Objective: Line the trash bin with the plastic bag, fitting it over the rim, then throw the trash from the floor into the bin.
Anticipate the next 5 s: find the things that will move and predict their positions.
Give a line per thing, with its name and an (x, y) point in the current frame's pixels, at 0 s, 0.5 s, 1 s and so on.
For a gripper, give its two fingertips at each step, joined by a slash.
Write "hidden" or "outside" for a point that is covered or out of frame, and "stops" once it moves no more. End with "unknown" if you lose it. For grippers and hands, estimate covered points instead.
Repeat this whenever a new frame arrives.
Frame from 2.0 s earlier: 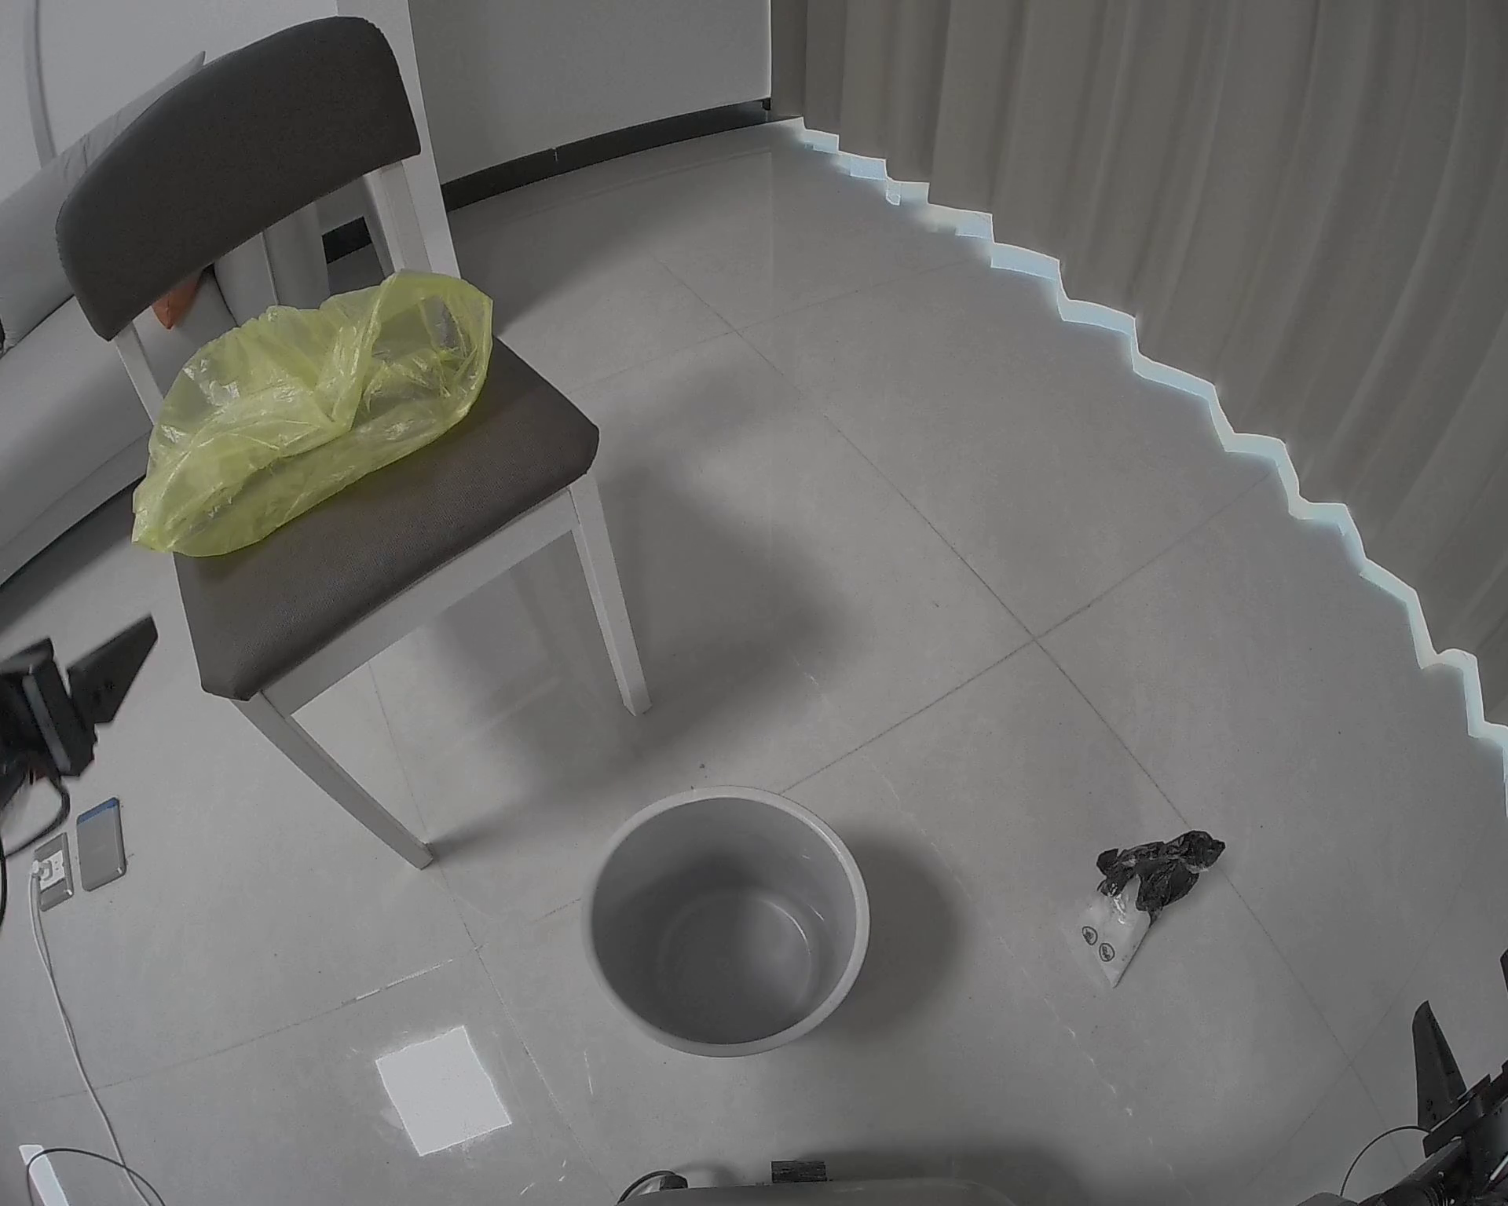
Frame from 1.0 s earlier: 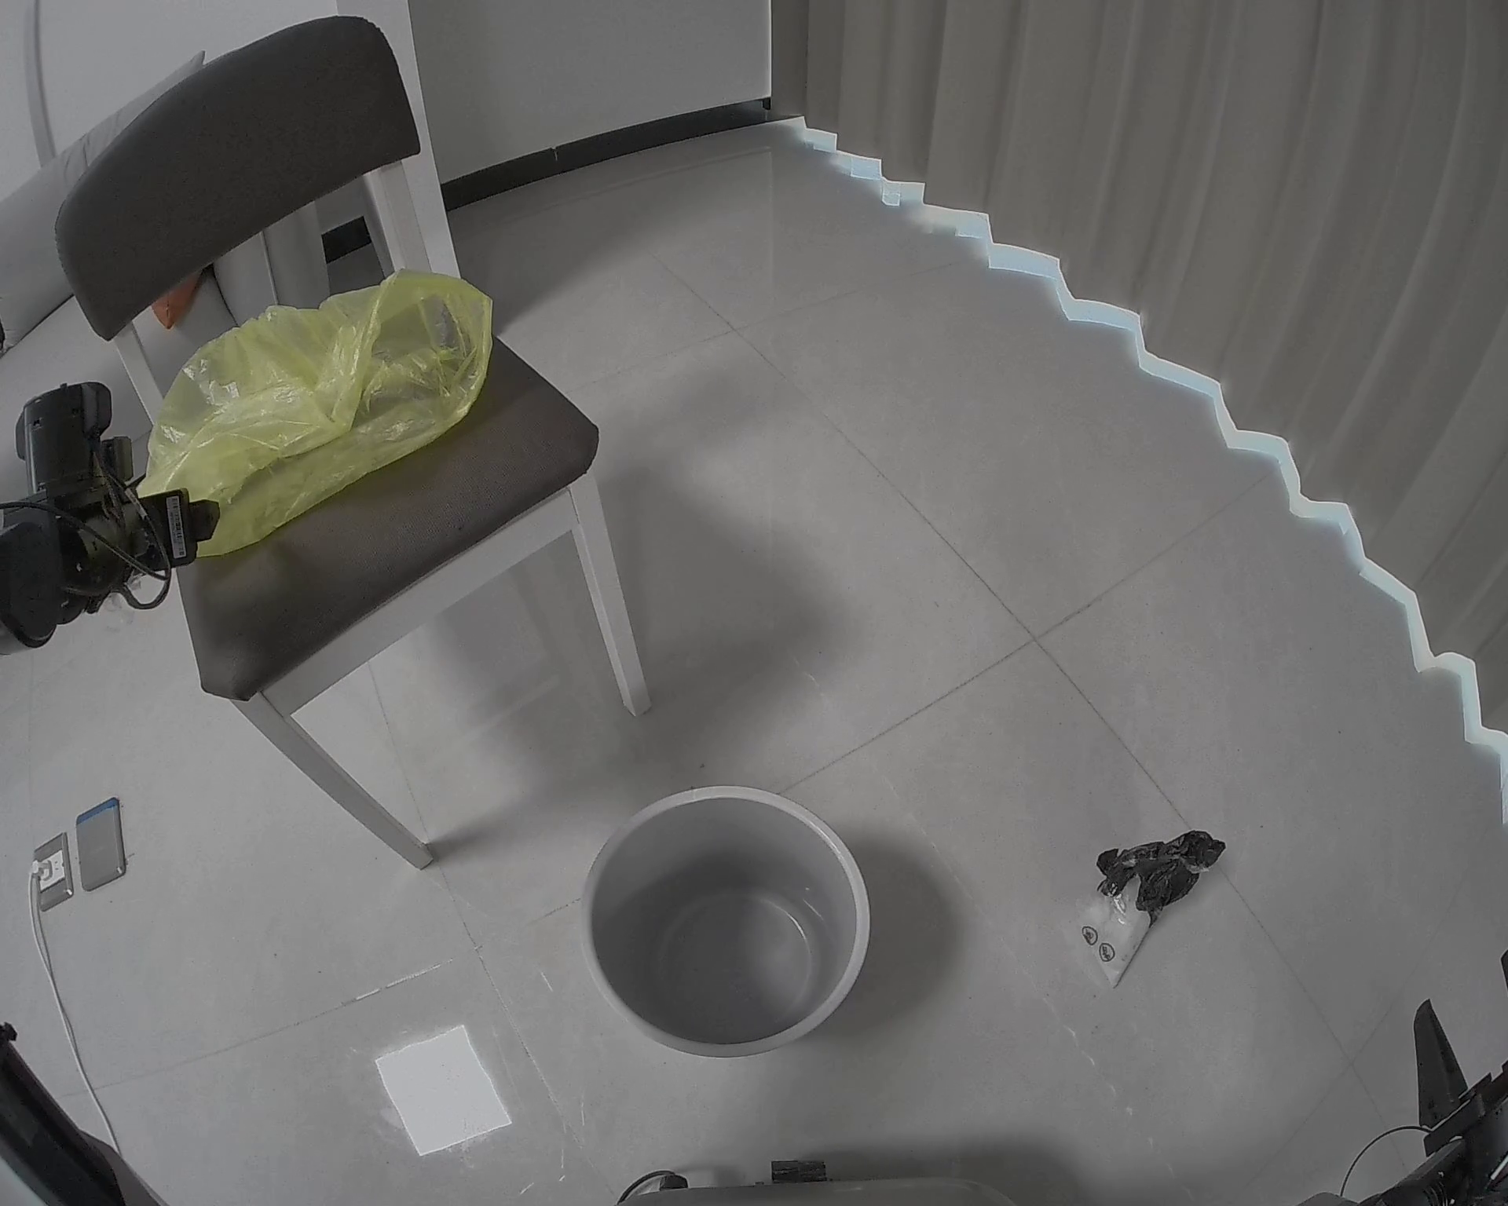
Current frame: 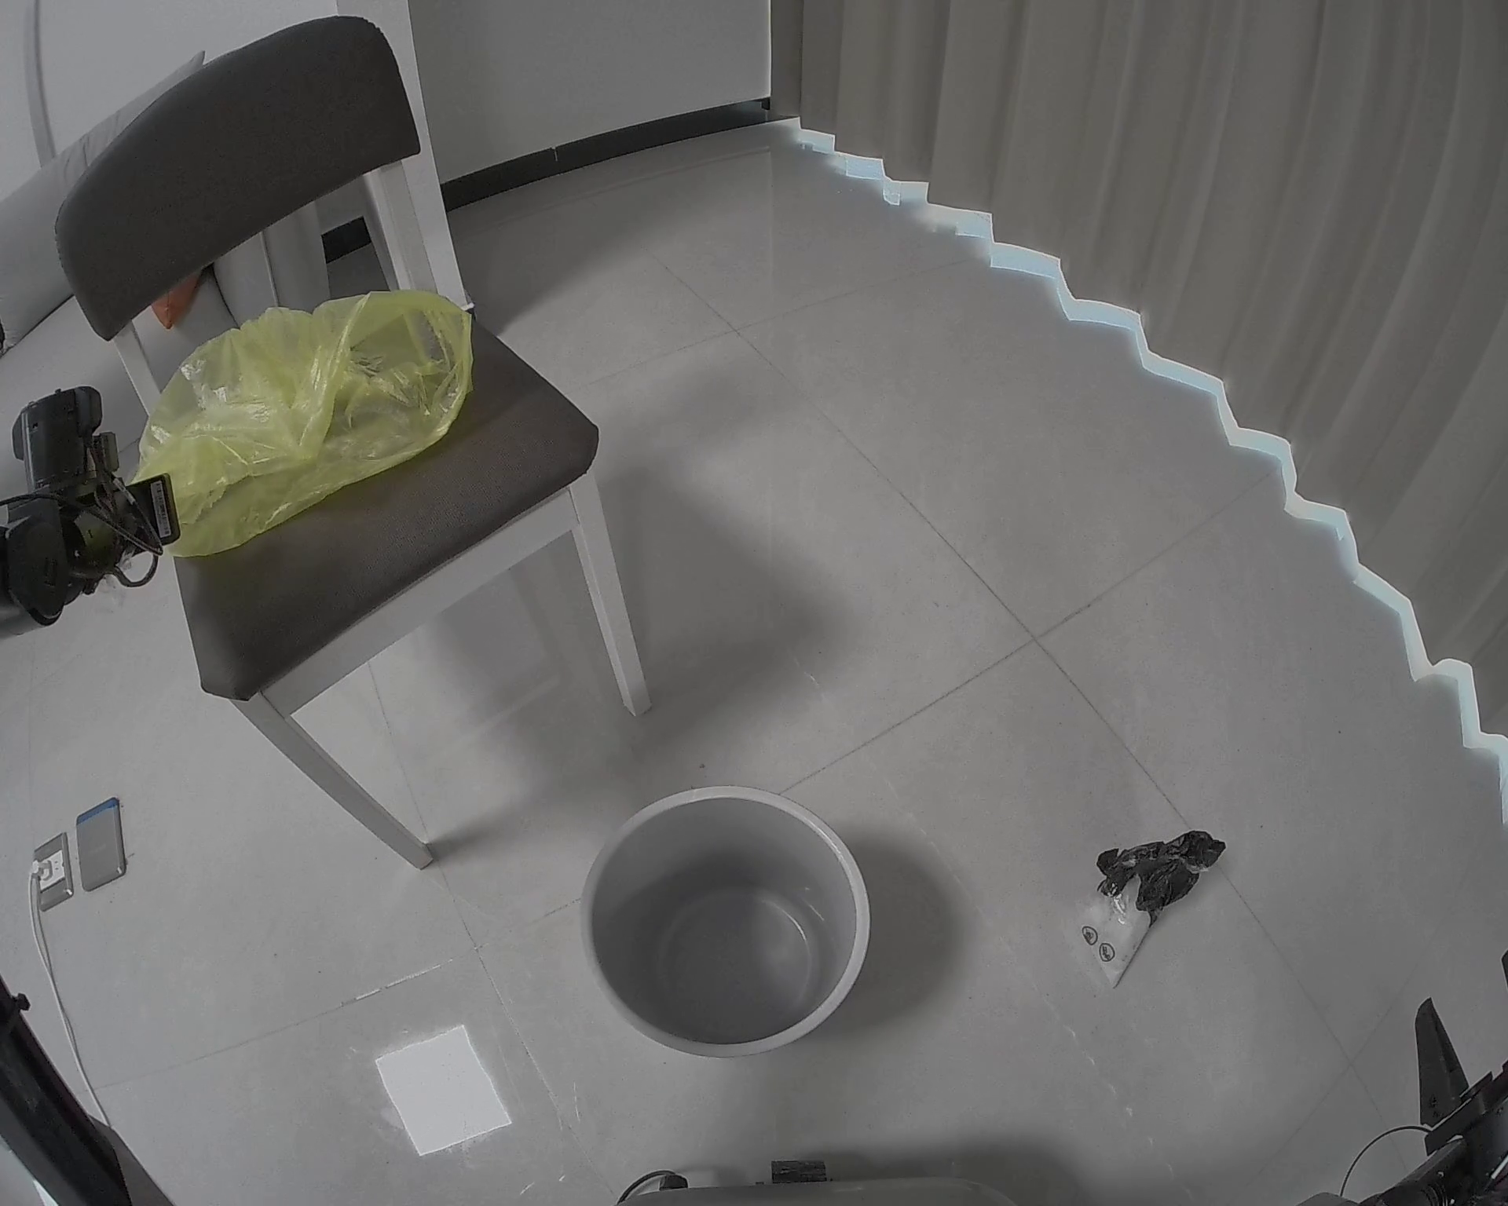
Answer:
yellow plastic bag: (304, 417) (321, 372) (332, 346) (425, 373) (643, 342) (714, 349) (704, 407) (748, 557) (792, 707) (761, 801) (773, 827)
robot's left gripper: (149, 516)/(154, 515) (176, 408)/(181, 406) (193, 197)/(199, 194) (187, 41)/(189, 37) outside outside outside (527, 255)/(537, 253) (541, 737)/(549, 738) (552, 806)/(559, 806) (591, 840)/(597, 840)
robot's right gripper: (1431, 1001)/outside (1479, 962)/outside outside (1443, 435)/(1478, 440) (1302, 316)/(1359, 356) (1103, 322)/(1185, 356) (1056, 414)/(1060, 414) (1066, 507)/(1071, 507) (1022, 665)/(1027, 664) (933, 764)/(938, 763) (915, 822)/(920, 821)

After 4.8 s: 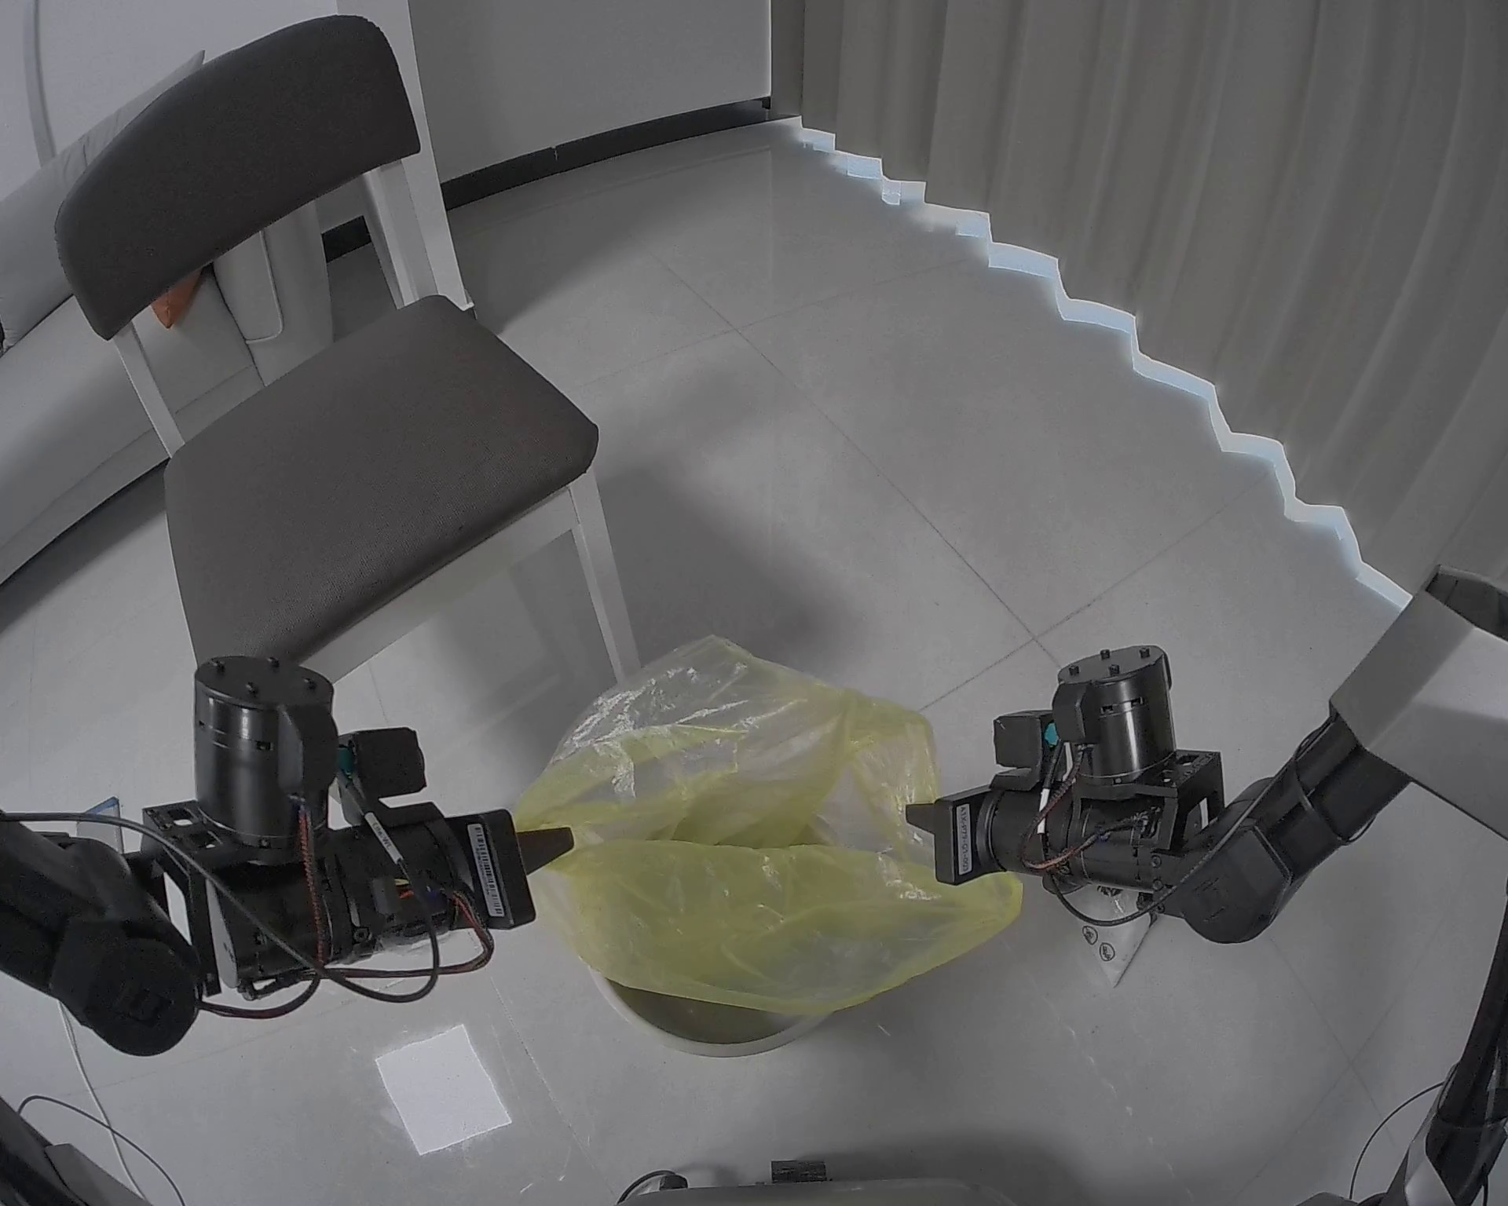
yellow plastic bag: (763, 829) (764, 844) (749, 874) (734, 903) (743, 922) (759, 937) (754, 936) (750, 937) (747, 938) stops
robot's left gripper: (564, 849)/(570, 849) (602, 867)/(607, 866) (561, 937)/(565, 937) (537, 964)/(541, 965) (562, 1011)/(566, 1012) (574, 982)/(578, 983) (568, 965)/(572, 966) (564, 969)/(568, 970) (563, 970)/(567, 971) (556, 981)/(560, 981) (519, 978)/(586, 984)
robot's right gripper: (911, 813)/(915, 812) (904, 824)/(909, 823) (850, 836)/(854, 835) (825, 875)/(830, 873) (888, 899)/(893, 898) (881, 857)/(886, 856) (897, 870)/(901, 869) (901, 870)/(906, 869) (887, 875)/(919, 867) (853, 839)/(948, 814) (786, 817)/(885, 782)

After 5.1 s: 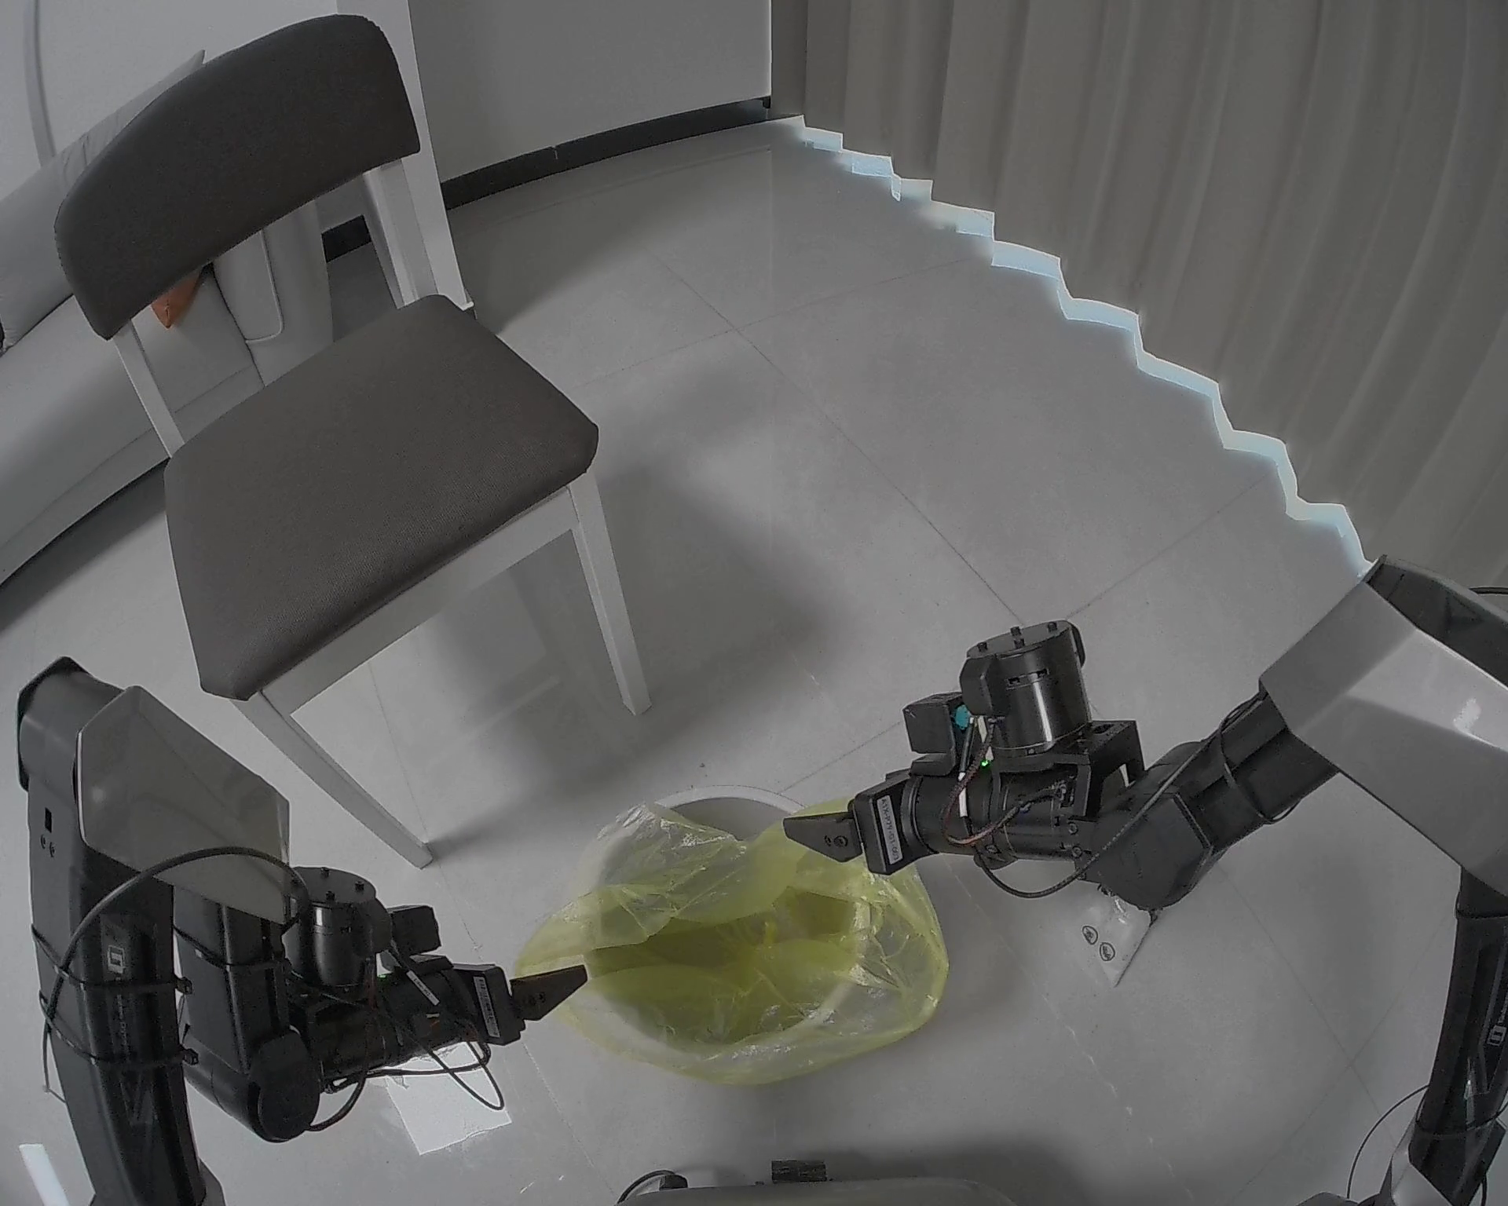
yellow plastic bag: (740, 945) (740, 945) (740, 945) (740, 945) (739, 938) (727, 909) (722, 898) (724, 904) (726, 903) (728, 891) (730, 876)
robot's left gripper: (500, 977)/(586, 984) (464, 892)/(556, 911) (591, 837)/(689, 901) (642, 843)/(735, 915) (684, 853)/(690, 856) (634, 754)/(639, 755) (659, 737)/(663, 738) (671, 780)/(676, 780) (621, 767)/(704, 776) (582, 768)/(669, 779) (557, 759)/(642, 772)
robot's right gripper: (791, 823)/(889, 784) (822, 847)/(911, 775) (882, 823)/(974, 748) (952, 787)/(1046, 720) (958, 778)/(1052, 714) (966, 765)/(1059, 705) (977, 770)/(1065, 714) (1032, 741)/(1113, 701) (1123, 753)/(1196, 730) (1167, 813)/(1231, 789) (1167, 848)/(1229, 826)

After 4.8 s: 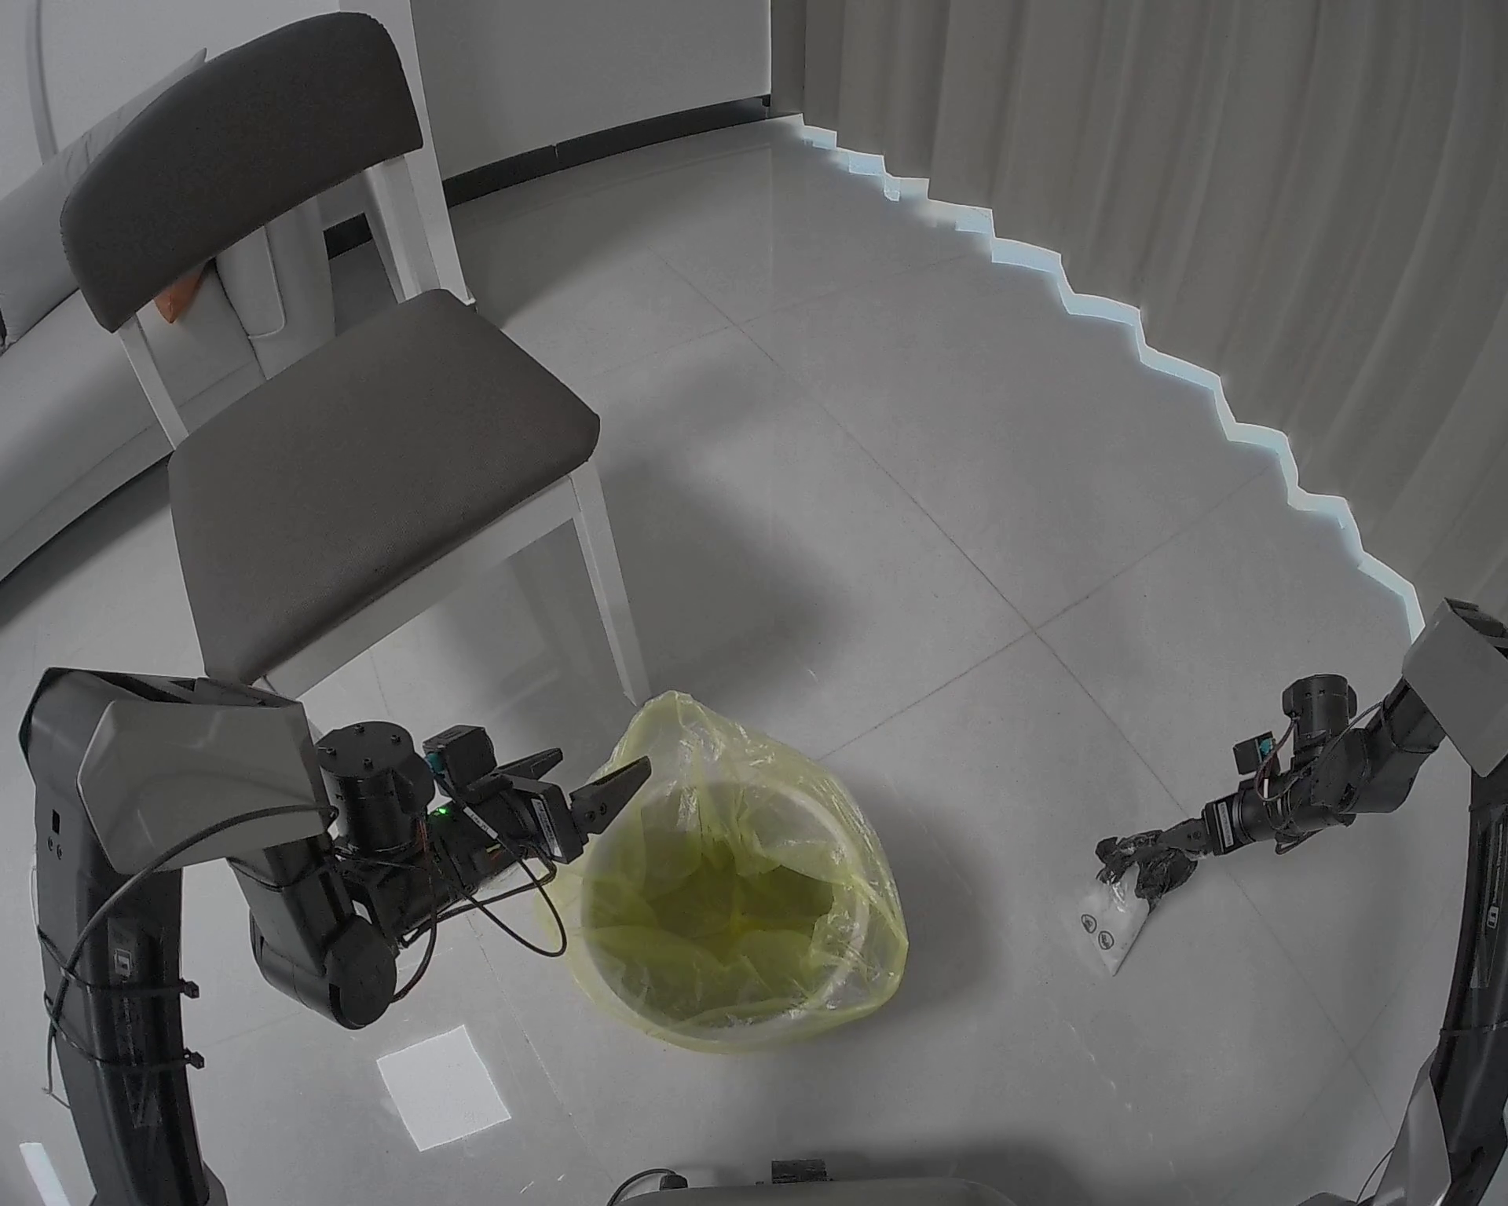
yellow plastic bag: (730, 881) (730, 868) (730, 856) (730, 846) stops
crumpled black and white wrapper: (1138, 888) (1135, 880) (1131, 871) (1128, 864) (1127, 863) (1119, 855) (1124, 761) (963, 780) (802, 800) (685, 816) (718, 834)
robot's left gripper: (563, 762)/(648, 776) (554, 756)/(640, 769) (559, 750)/(646, 764) (572, 742)/(658, 755) (573, 748)/(661, 760) (571, 745)/(658, 757) (564, 759)/(650, 770) (518, 754)/(606, 758) (457, 731)/(546, 726) (407, 709)/(494, 698) (401, 705)/(489, 694)
robot's right gripper: (1170, 839)/(1233, 815) (1156, 825)/(1217, 802) (1135, 823)/(1195, 802) (1132, 872)/(1192, 850) (1126, 861)/(1185, 842) (1141, 839)/(1159, 833) (1154, 750)/(1157, 749) (1030, 668)/(1034, 665) (751, 791)/(756, 783) (721, 804)/(726, 800) (759, 817)/(763, 814)

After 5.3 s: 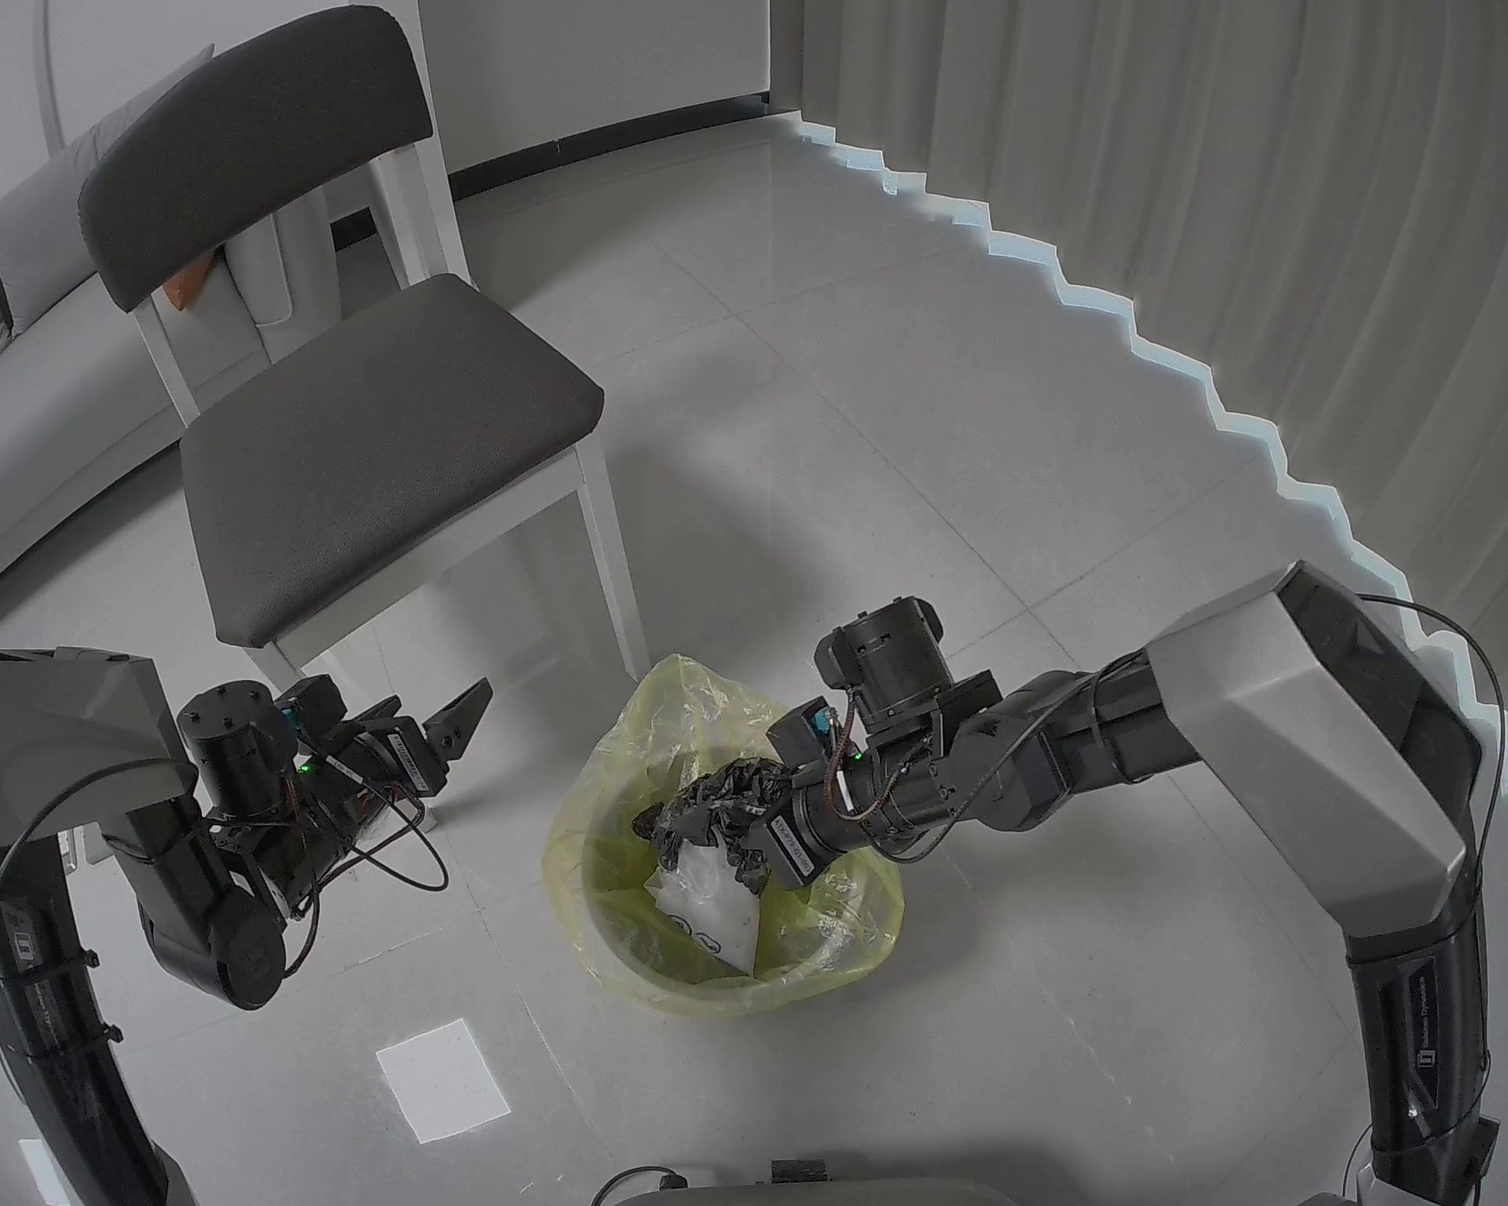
yellow plastic bag: (723, 846) (726, 850) (725, 851) (723, 853) (723, 853) (723, 853) (723, 853) (724, 870) (725, 892) (726, 909) (726, 909)
crumpled black and white wrapper: (716, 855) (742, 883) (743, 886) (745, 888) (745, 888) (745, 888) (745, 888) (745, 903) (746, 922) (747, 937) (747, 937)
white chair with grey cushions: (358, 398) (358, 398) (358, 398) (358, 398) (358, 398) (358, 398) (358, 398) (354, 407) (348, 418) stops
robot's left gripper: (402, 708)/(490, 697) (424, 698)/(511, 685) (481, 696)/(569, 687) (502, 722)/(588, 715) (432, 728)/(514, 717) (504, 688)/(588, 685) (542, 697)/(631, 704) (468, 766)/(518, 814) (486, 747)/(541, 793) (598, 737)/(656, 779) (680, 733)/(735, 774)
robot's right gripper: (744, 840)/(748, 837) (709, 854)/(785, 794) (723, 781)/(806, 723) (744, 754)/(823, 709) (754, 769)/(832, 729) (822, 681)/(908, 644) (944, 659)/(1033, 622) (968, 629)/(1061, 602) (973, 627)/(1068, 601) (977, 629)/(1071, 601) (986, 645)/(1080, 612)

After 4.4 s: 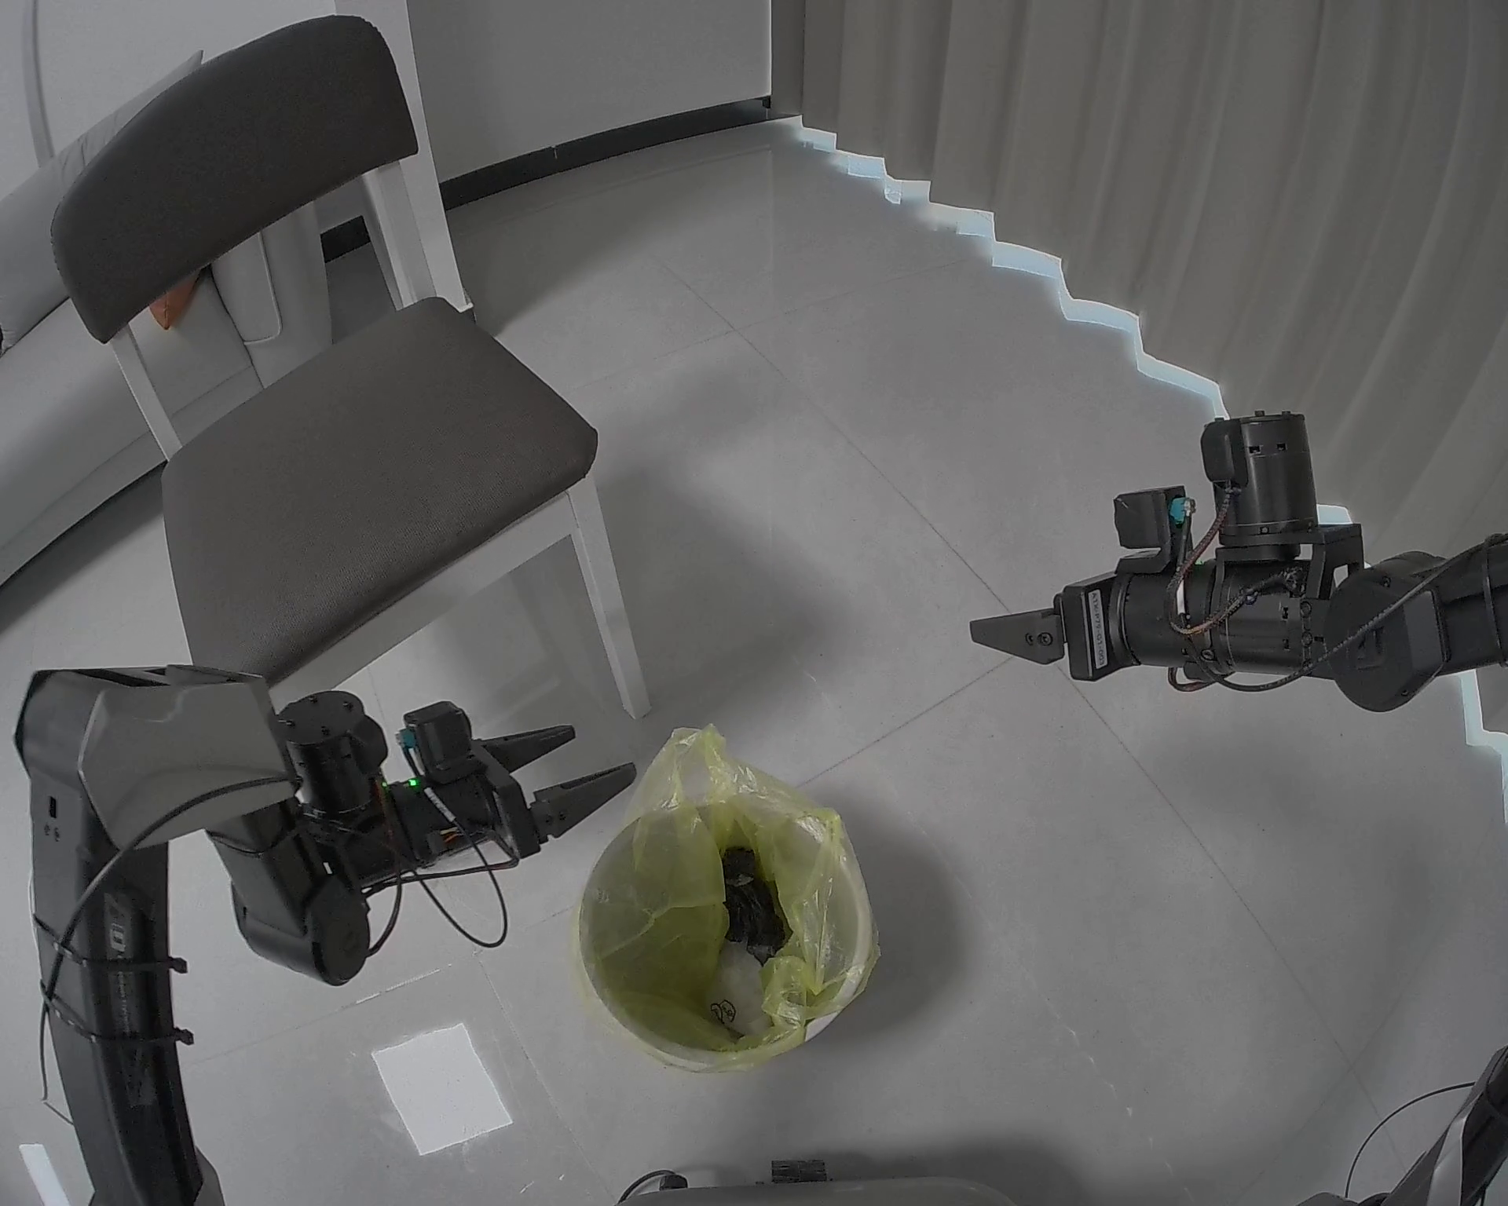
robot's left gripper: (575, 740)/(633, 782) (672, 736)/(728, 778) (682, 740)/(735, 768) (654, 736)/(706, 758) (605, 711)/(661, 728) (458, 636)/(515, 639) (269, 573)/(324, 574) (138, 682)/(172, 719) (106, 979)/(157, 1122) (131, 1059)/outside (124, 1023)/(233, 1136)
robot's right gripper: (976, 629)/(1071, 601) (983, 642)/(1077, 609) (998, 657)/(1091, 624) (1004, 662)/(1096, 629) (1016, 657)/(1108, 626) (1082, 602)/(1177, 574) (1318, 621)/(1400, 588) (1496, 822)/outside (1441, 1031)/outside (1394, 1060)/(1471, 971) (1395, 1049)/(1478, 964)

